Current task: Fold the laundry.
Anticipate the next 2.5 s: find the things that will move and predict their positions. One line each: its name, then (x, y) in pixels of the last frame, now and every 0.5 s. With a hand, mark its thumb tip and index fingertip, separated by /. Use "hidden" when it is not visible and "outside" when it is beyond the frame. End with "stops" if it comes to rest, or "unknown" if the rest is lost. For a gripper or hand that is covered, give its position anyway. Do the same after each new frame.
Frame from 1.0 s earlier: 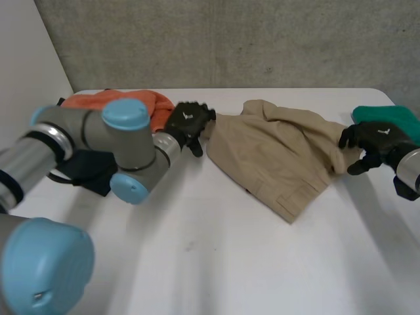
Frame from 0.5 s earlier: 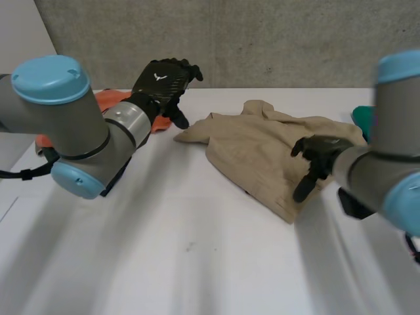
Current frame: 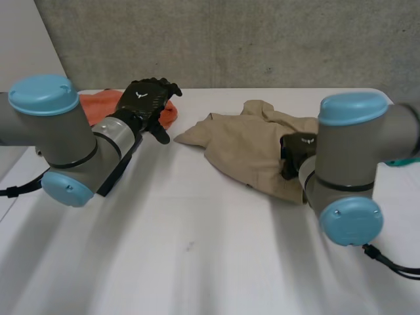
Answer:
khaki shorts: (269, 151) (280, 165) (236, 144) (240, 43) (242, 133) (245, 205)
left robot hand: (165, 140)/(180, 94) (194, 164)/(205, 143) (145, 88)/(144, 67) outside outside (159, 289)/(175, 265)
right robot hand: (286, 175)/(283, 159) (288, 131)/(278, 113) (346, 101)/(342, 84) outside outside (364, 242)/(346, 228)

